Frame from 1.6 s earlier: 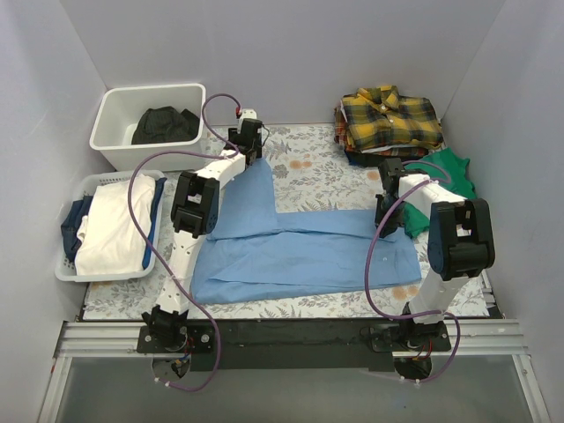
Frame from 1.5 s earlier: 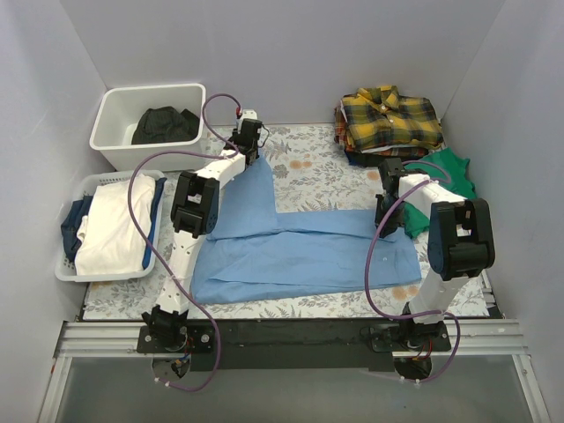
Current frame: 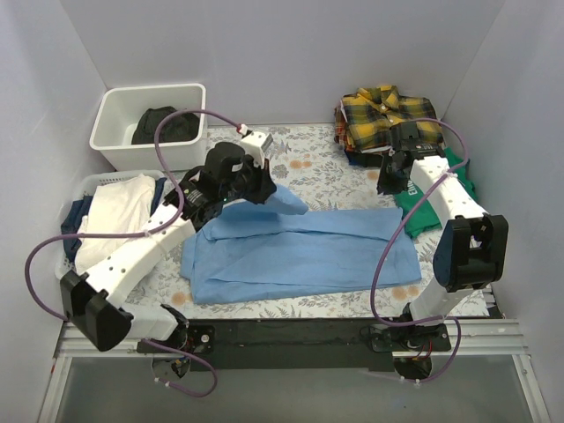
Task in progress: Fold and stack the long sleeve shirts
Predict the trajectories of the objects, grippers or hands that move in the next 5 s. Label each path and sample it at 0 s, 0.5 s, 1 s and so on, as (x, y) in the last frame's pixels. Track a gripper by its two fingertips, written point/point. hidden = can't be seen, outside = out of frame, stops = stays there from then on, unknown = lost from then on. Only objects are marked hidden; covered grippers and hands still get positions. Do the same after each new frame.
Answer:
robot's left gripper: (275, 186)/(277, 187) (274, 250)/(282, 254) (227, 209)/(256, 207) (201, 224)/(225, 214) (192, 225)/(215, 213) (191, 223)/(214, 211) (201, 221)/(225, 211) (208, 219)/(232, 210) (220, 221)/(241, 215) (229, 224)/(248, 219) (244, 241)/(260, 242)
robot's right gripper: (380, 192)/(384, 193) (346, 194)/(350, 195) (297, 214)/(304, 211) (264, 243)/(277, 232) (264, 255)/(272, 246) (266, 245)/(266, 245) (305, 215)/(305, 215) (336, 195)/(336, 195) (334, 226)/(334, 226) (309, 229)/(309, 229) (308, 213)/(308, 213)

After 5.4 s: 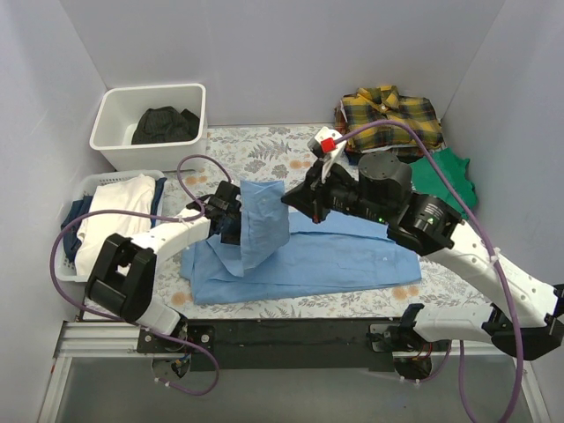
robot's left gripper: (243, 243)/(257, 244) (246, 250)/(253, 250) (232, 249)/(247, 246) (205, 241)/(222, 233) (216, 245)/(235, 237) (221, 255)/(239, 247) (226, 259)/(245, 252) (220, 255)/(241, 245) (220, 260)/(239, 250) (221, 253)/(238, 242) (223, 254)/(230, 250)
robot's right gripper: (281, 196)/(281, 196) (266, 171)/(266, 171) (279, 158)/(279, 158) (316, 201)/(316, 201) (336, 186)/(336, 186) (341, 187)/(341, 187) (359, 218)/(359, 218) (365, 230)/(365, 230) (371, 235)/(371, 235) (375, 241)/(375, 241) (379, 242)/(379, 242)

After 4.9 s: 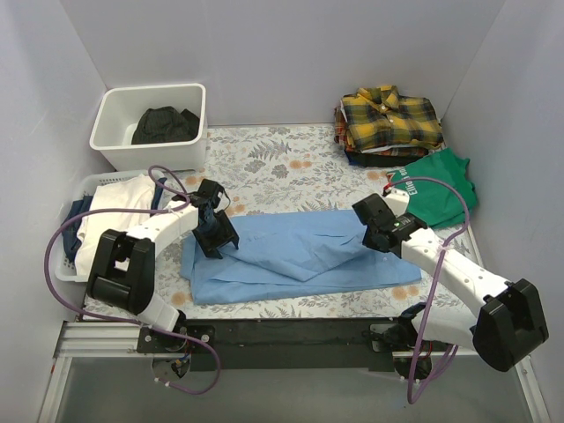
robot's left gripper: (221, 256)/(236, 247) (226, 250)/(228, 249) (225, 248)/(227, 247) (225, 249)/(227, 248) (226, 249)/(228, 248) (226, 249)/(228, 248) (228, 249)/(230, 247) (230, 250)/(232, 249) (226, 251)/(232, 247) (220, 249)/(234, 242) (218, 234)/(235, 226)
robot's right gripper: (377, 241)/(377, 241) (379, 242)/(379, 242) (375, 263)/(382, 265) (368, 240)/(381, 244) (364, 249)/(376, 251) (371, 245)/(371, 245) (384, 233)/(384, 233) (385, 232)/(385, 232) (377, 238)/(389, 242) (361, 235)/(371, 237) (356, 244)/(364, 246)

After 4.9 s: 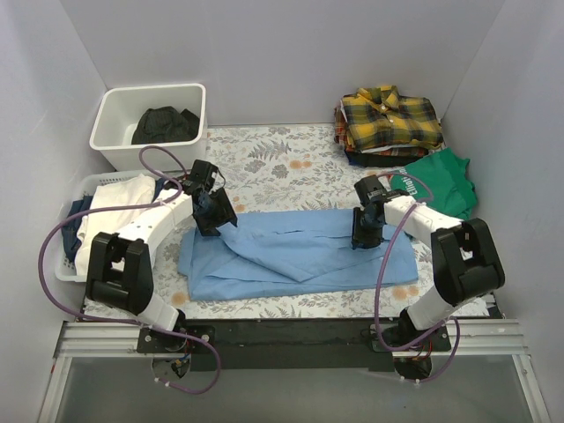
light blue long sleeve shirt: (295, 253) (297, 249) (298, 248) (297, 248) (295, 248) (308, 224) (315, 202) (310, 193) (294, 204) (291, 215) (292, 212)
robot's left gripper: (219, 234)/(235, 225) (214, 235)/(231, 226) (229, 232)/(245, 224) (229, 260)/(245, 251) (225, 255)/(242, 246) (244, 209)/(259, 204) (261, 168)/(276, 162) (255, 157)/(271, 148) (261, 130)/(277, 123) (259, 169)/(277, 164) (268, 170)/(289, 169)
robot's right gripper: (355, 247)/(364, 248) (359, 236)/(366, 237) (361, 201)/(369, 202) (347, 210)/(354, 211) (347, 217)/(355, 218) (351, 216)/(358, 216) (350, 206)/(357, 207) (353, 247)/(360, 247) (316, 276)/(322, 272) (302, 250)/(309, 245) (339, 225)/(346, 224)

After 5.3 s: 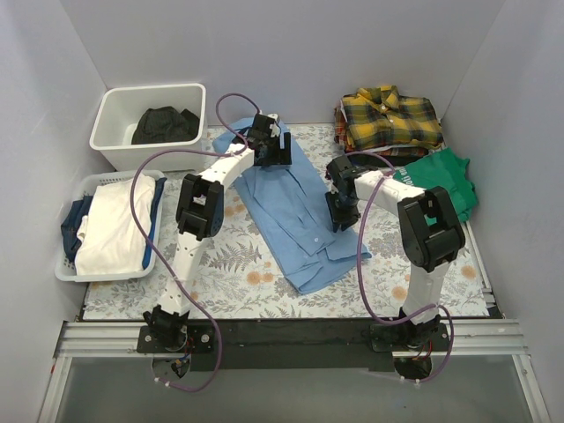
light blue long sleeve shirt: (291, 209) (292, 220) (273, 219) (264, 212) (264, 212) (264, 212) (264, 212) (264, 211) (265, 214) (265, 212) (267, 194)
robot's left gripper: (271, 165)/(292, 164) (258, 186)/(280, 184) (218, 218)/(244, 211) (210, 271)/(235, 259) (222, 285)/(242, 269) (228, 288)/(247, 271) (225, 289)/(239, 276) (230, 275)/(232, 273) (226, 277)/(228, 275) (228, 267)/(230, 266) (228, 227)/(230, 226)
robot's right gripper: (335, 230)/(342, 229) (331, 250)/(337, 250) (291, 259)/(297, 258) (308, 246)/(320, 243) (303, 268)/(316, 265) (299, 272)/(312, 271) (294, 270)/(304, 271) (300, 270)/(300, 270) (305, 274)/(305, 274) (300, 270)/(300, 270) (302, 238)/(302, 238)

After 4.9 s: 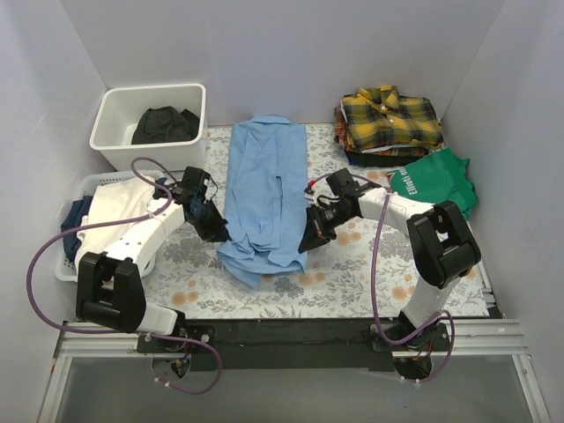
light blue long sleeve shirt: (266, 198) (268, 178) (268, 170) (268, 170) (268, 170) (268, 170) (268, 170) (268, 171) (269, 172) (269, 174) (259, 208)
robot's left gripper: (229, 240)/(231, 239) (233, 202)/(235, 200) (236, 182)/(239, 179) (231, 166)/(245, 154) (234, 176)/(252, 169) (244, 185)/(263, 180) (251, 203)/(271, 199) (251, 215)/(271, 213) (263, 208)/(285, 206) (265, 218)/(283, 217) (233, 262)/(252, 261)
robot's right gripper: (299, 250)/(299, 250) (298, 206)/(298, 206) (297, 185)/(298, 186) (305, 175)/(310, 179) (311, 182)/(318, 184) (303, 176)/(309, 177) (291, 170)/(295, 172) (303, 157)/(309, 158) (310, 157)/(316, 158) (316, 165)/(321, 165) (312, 164)/(318, 165)

